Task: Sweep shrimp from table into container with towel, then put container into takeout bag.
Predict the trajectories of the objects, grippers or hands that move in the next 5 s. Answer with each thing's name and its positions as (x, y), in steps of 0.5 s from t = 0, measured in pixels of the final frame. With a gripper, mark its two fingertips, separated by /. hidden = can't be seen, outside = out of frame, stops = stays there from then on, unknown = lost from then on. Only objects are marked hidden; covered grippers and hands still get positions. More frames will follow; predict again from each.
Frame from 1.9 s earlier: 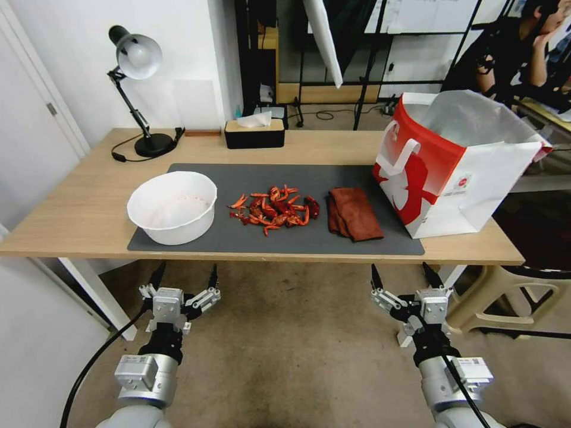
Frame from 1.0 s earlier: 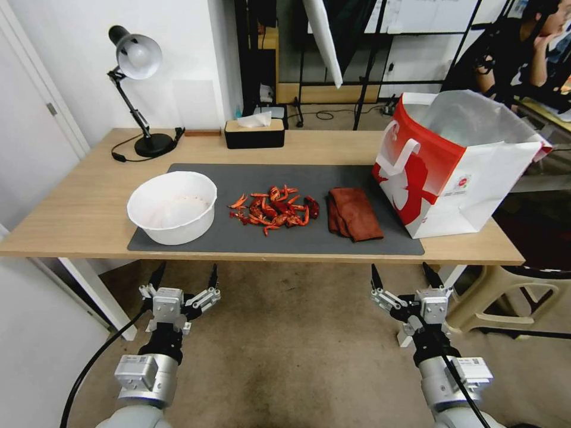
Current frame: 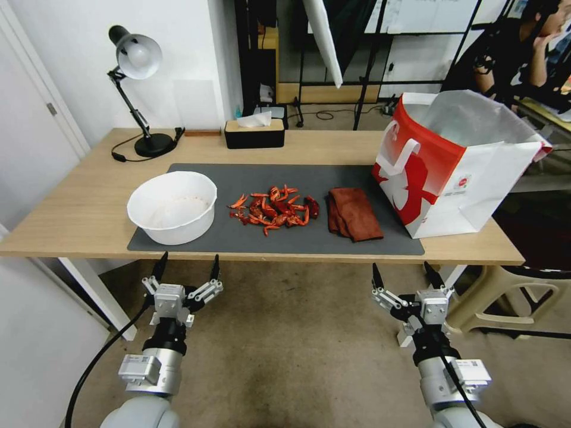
white plastic bowl: (172, 208) (172, 208) (172, 208) (172, 208) (172, 208) (172, 208) (172, 208) (172, 208) (172, 208) (176, 195) (175, 193)
robot's left gripper: (168, 253)/(216, 256) (168, 237)/(216, 239) (167, 228)/(217, 231) (167, 191)/(217, 200) (196, 171)/(223, 211) (170, 200)/(172, 243) (149, 216)/(148, 258) (163, 208)/(165, 250) (192, 198)/(195, 238) (193, 215)/(190, 238) (188, 221)/(188, 224)
robot's right gripper: (426, 263)/(376, 264) (432, 264)/(380, 264) (435, 259)/(379, 260) (431, 255)/(375, 257) (418, 252)/(365, 256) (404, 245)/(353, 250) (390, 243)/(340, 249) (381, 244)/(332, 251) (389, 246)/(339, 253) (399, 246)/(347, 251) (398, 246)/(347, 251)

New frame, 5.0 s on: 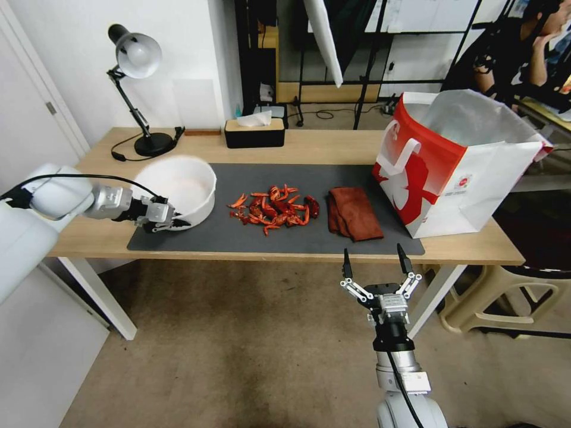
white plastic bowl: (175, 193) (200, 187) (237, 217) (258, 293) (254, 318) (253, 311) (255, 305) (257, 300) (257, 298) (256, 296) (255, 293)
robot's left gripper: (188, 221)/(188, 224) (191, 216)/(191, 216) (223, 251)/(223, 252) (239, 363)/(239, 363) (232, 359)/(232, 359) (232, 356)/(232, 356) (238, 343)/(238, 343) (243, 341)/(243, 341) (241, 336)/(241, 336) stops
robot's right gripper: (398, 246)/(347, 251) (398, 243)/(347, 249) (403, 235)/(353, 241) (406, 232)/(358, 239) (407, 237)/(357, 244) (409, 229)/(360, 235) (412, 213)/(368, 216) (395, 210)/(358, 211) (383, 211)/(349, 210) (371, 209)/(347, 208) (359, 211)/(353, 211)

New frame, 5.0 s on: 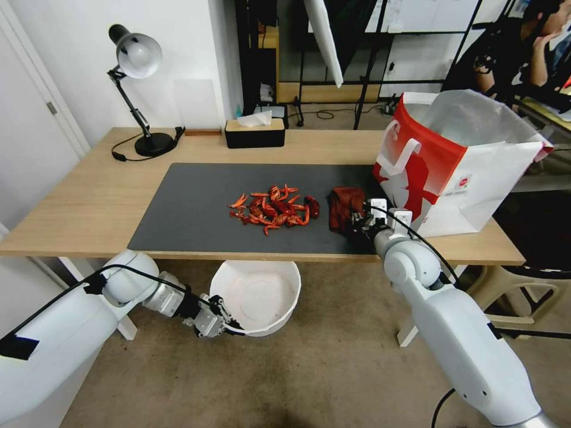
white plastic bowl: (255, 293) (256, 292) (257, 291) (258, 290) (258, 289) (258, 288) (260, 284) (264, 277) stops
reddish-brown towel: (352, 213) (345, 202) (339, 190) (333, 178) (327, 181) (322, 185) (312, 195) (307, 203) (303, 210) (300, 223) (297, 236)
pile of red shrimp: (274, 210) (274, 210) (274, 210) (274, 210) (274, 210) (274, 210) (272, 210) (269, 212) (268, 216) (266, 223) (263, 230)
robot's left gripper: (242, 331)/(242, 332) (240, 331)/(240, 331) (242, 329)/(242, 329) (247, 328)/(247, 328) (246, 328)/(246, 328) (242, 327)/(242, 328) (246, 323)/(246, 323) (250, 314)/(250, 314) (252, 307)/(252, 307) stops
robot's right gripper: (359, 211)/(353, 211) (364, 186)/(362, 186) (342, 168)/(340, 169) (337, 172)/(335, 173) (331, 180)/(329, 181) (327, 179)/(325, 180) (313, 192)/(312, 194) (308, 202)/(307, 203) (304, 209)/(303, 210) (299, 218)/(298, 220) (295, 233)/(294, 235)

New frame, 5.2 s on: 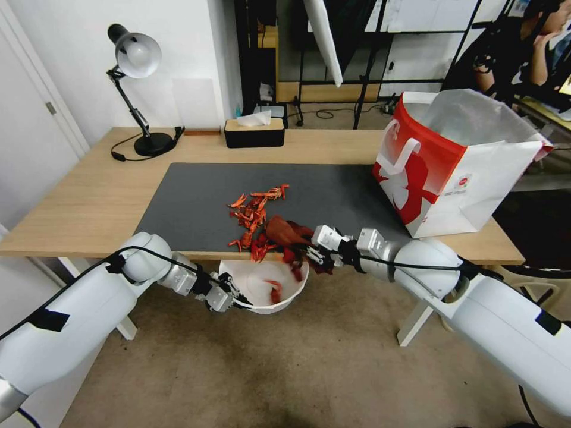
white plastic bowl: (264, 274) (263, 274) (262, 274) (258, 274) (254, 272) (252, 272) (247, 273) (243, 273) (238, 274) (230, 273) (223, 272)
reddish-brown towel: (295, 242) (306, 218) (318, 193) (309, 168) (284, 166) (269, 187) (255, 209) (246, 232) (243, 241) (243, 212) (230, 190)
pile of red shrimp: (262, 233) (260, 238) (258, 242) (256, 244) (253, 245) (251, 247) (246, 253) (242, 266) (239, 279) (233, 281) (226, 279)
robot's left gripper: (249, 305)/(249, 305) (248, 304)/(248, 304) (246, 305)/(246, 305) (240, 304)/(239, 304) (234, 299)/(234, 299) (232, 299)/(232, 299) (226, 299)/(225, 299) (221, 300)/(221, 301) (221, 302)/(221, 302) (214, 306)/(214, 306) (203, 301)/(203, 301)
robot's right gripper: (295, 241)/(294, 243) (297, 254)/(296, 256) (320, 206)/(319, 208) (312, 151)/(311, 152) (285, 160)/(284, 162) (269, 187)/(268, 189) (255, 207)/(254, 209) (250, 232)/(249, 234) (246, 256)/(246, 259) (249, 187)/(248, 189) (231, 172)/(231, 175)

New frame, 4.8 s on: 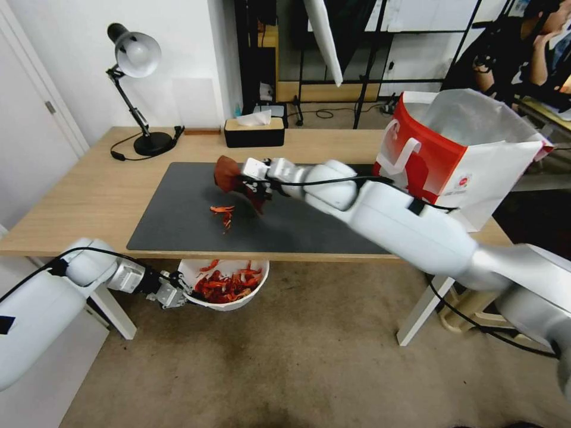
white plastic bowl: (224, 272) (222, 272) (223, 273) (223, 274) (224, 283) (236, 295) (242, 299) (243, 304) (242, 310) (240, 317) (246, 289)
reddish-brown towel: (238, 182) (219, 202) (216, 230) (217, 277) (236, 218) (336, 210) (350, 209) (359, 210) (364, 213) (368, 216) (370, 217)
pile of red shrimp: (227, 279) (226, 280) (227, 282) (227, 285) (229, 295) (240, 309) (246, 313) (247, 319) (244, 327) (242, 334) (248, 306)
robot's left gripper: (206, 302)/(205, 302) (204, 301)/(204, 302) (205, 302)/(205, 302) (208, 305)/(208, 305) (211, 317)/(211, 317) (220, 333)/(220, 333) (228, 340)/(228, 340) (227, 340)/(226, 340) (225, 343)/(225, 343) (216, 347)/(216, 347) (216, 361)/(216, 362)
robot's right gripper: (240, 173)/(239, 175) (215, 190)/(215, 192) (217, 227)/(217, 230) (215, 274)/(215, 276) (232, 219)/(231, 222) (342, 203)/(341, 205) (362, 201)/(360, 202) (370, 202)/(351, 212) (393, 216)/(355, 235) (377, 262)/(341, 282) (380, 260)/(343, 279)

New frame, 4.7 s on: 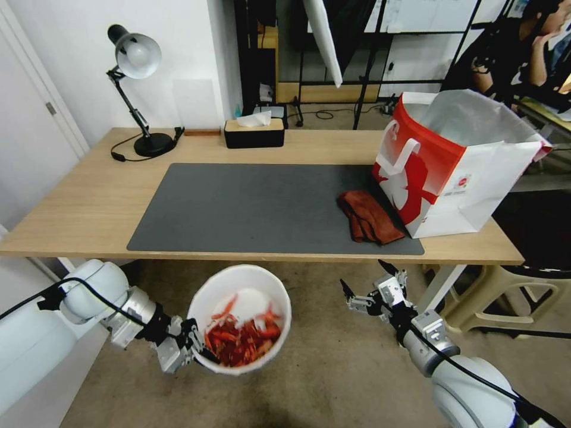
white plastic bowl: (239, 319) (251, 269) (263, 219) (275, 169) (340, 102) (375, 79) (401, 67) (430, 61) (457, 67) (466, 93) (457, 144)
pile of red shrimp: (241, 337) (253, 285) (266, 233) (278, 181) (337, 118) (369, 98) (394, 89) (421, 85) (446, 92) (458, 99) hidden
robot's left gripper: (216, 360)/(215, 360) (214, 336)/(214, 336) (213, 254)/(213, 254) (263, 207)/(263, 208) (314, 148)/(314, 148) (395, 93)/(395, 93) (393, 95)/(393, 95) (417, 109)/(417, 110) (449, 120)/(449, 120) (450, 125)/(450, 126) (460, 119)/(451, 134)
robot's right gripper: (379, 262)/(342, 281) (379, 261)/(341, 279) (372, 261)/(335, 280) (368, 261)/(330, 280) (361, 268)/(323, 291) (356, 277)/(319, 302) (353, 283)/(315, 310) stops

